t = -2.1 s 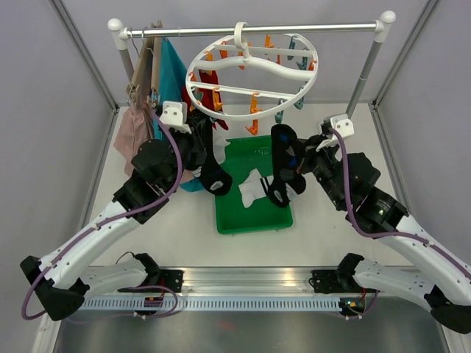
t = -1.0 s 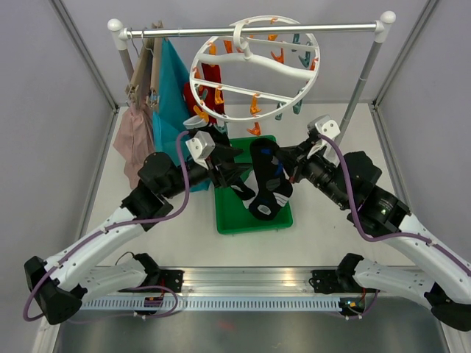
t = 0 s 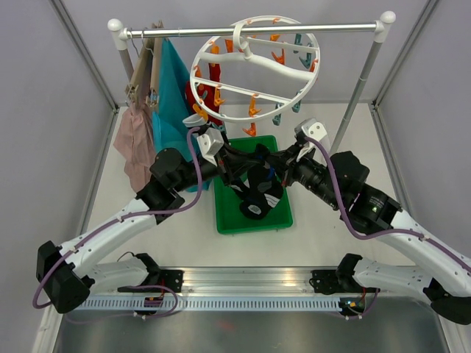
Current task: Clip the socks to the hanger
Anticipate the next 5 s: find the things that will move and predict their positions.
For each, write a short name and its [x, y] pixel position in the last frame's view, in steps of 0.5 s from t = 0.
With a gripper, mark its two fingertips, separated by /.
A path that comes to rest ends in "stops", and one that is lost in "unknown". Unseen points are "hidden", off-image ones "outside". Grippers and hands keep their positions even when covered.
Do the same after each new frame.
black sock with blue patches: [261, 183] [262, 189] [258, 190] [255, 189] [254, 188] [253, 188] [252, 187] [251, 186] [249, 183] [245, 176] [243, 174]
robot's left gripper: [260, 158]/[260, 158] [257, 174]/[257, 174] [254, 169]/[254, 169] [249, 164]/[249, 164] [246, 162]/[246, 162] [246, 163]/[246, 163] [246, 164]/[246, 164] [242, 161]/[242, 161] [241, 155]/[241, 155] [241, 150]/[241, 150] [240, 147]/[240, 147]
robot's right gripper: [265, 155]/[265, 155] [265, 159]/[278, 151] [263, 152]/[279, 143] [247, 145]/[266, 131] [239, 138]/[259, 124] [237, 135]/[257, 121] [241, 131]/[253, 122] [244, 127]/[248, 124] stops

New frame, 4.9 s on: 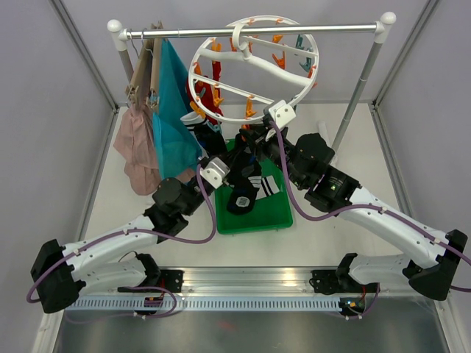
black sock with blue patches: [244, 174] [239, 169] [216, 162] [201, 157] [201, 157] [200, 156] [200, 156] [200, 156] [201, 158] [209, 166] [210, 166]
white sock with black stripes: [258, 188] [258, 188] [258, 188] [258, 188] [258, 188] [258, 188] [258, 188] [255, 188] [255, 189] [262, 178] [276, 177]
robot's left gripper: [240, 147]/[240, 147] [238, 141]/[238, 141] [217, 126]/[217, 126] [181, 109]/[181, 109] [181, 110]/[181, 110] [184, 110]/[184, 110] [186, 111]/[186, 111] [186, 111]/[187, 111] [186, 112]/[190, 113] [201, 120]/[209, 123] [225, 137]/[234, 144]
robot's right gripper: [242, 128]/[246, 126] [236, 134]/[251, 123] [246, 142]/[267, 130] [257, 165]/[278, 159] [259, 181]/[277, 181] [260, 187]/[274, 191] [262, 188]/[275, 194] [267, 189]/[267, 189] [268, 184]/[268, 184] [270, 170]/[270, 170] [283, 161]/[283, 161]

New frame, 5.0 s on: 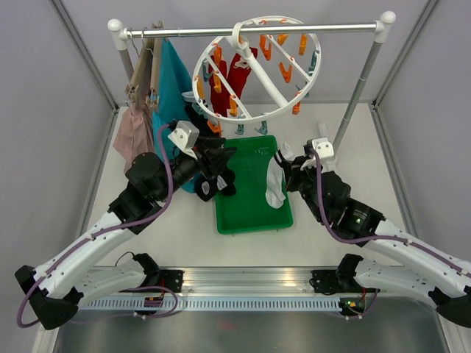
white sock with black stripes: [277, 176] [264, 184] [266, 182] [259, 187] [258, 186] [252, 183] [250, 187] [239, 185] [245, 189] [242, 178] [243, 174]
robot's left gripper: [226, 139]/[236, 147] [238, 160]/[248, 170] [243, 161]/[249, 169] [249, 162]/[252, 169] [251, 163]/[254, 170] [253, 166]/[254, 170] [254, 171]/[254, 171] [245, 170]/[245, 170] [251, 173]/[251, 173] [245, 161]/[245, 161] [246, 159]/[246, 159]
robot's right gripper: [283, 161]/[283, 161] [273, 168]/[273, 168] [271, 170]/[271, 170] [267, 173]/[267, 173] [265, 171]/[265, 171] [259, 169]/[259, 169] [257, 167]/[257, 167] [263, 163]/[276, 155] [265, 146]/[285, 136] [259, 136]/[281, 123] [251, 135]/[273, 121]

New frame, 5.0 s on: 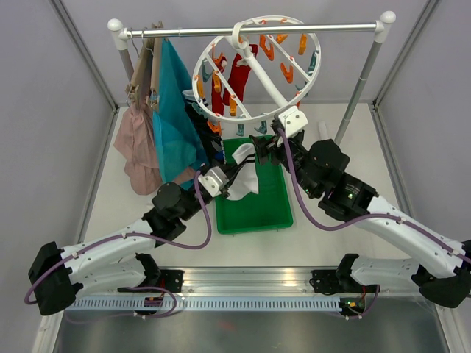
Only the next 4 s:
white sock with black stripes: [244, 174] [243, 176] [245, 171] [249, 166] [251, 163] [252, 160] [253, 158] [255, 157] [257, 163]
robot's left gripper: [246, 160]/[246, 160] [247, 161]/[247, 161] [250, 160]/[250, 160] [253, 153]/[253, 153] [251, 150]/[251, 150] [253, 146]/[253, 146] [254, 144]/[254, 144] [251, 143]/[258, 149] [233, 146]/[249, 160]
robot's right gripper: [251, 135]/[272, 121] [249, 130]/[265, 120] [254, 124]/[259, 120] [252, 124]/[257, 121] [252, 125]/[257, 121] [252, 125]/[257, 122] [252, 126]/[257, 122] [246, 130]/[270, 117] [263, 144]/[291, 131]

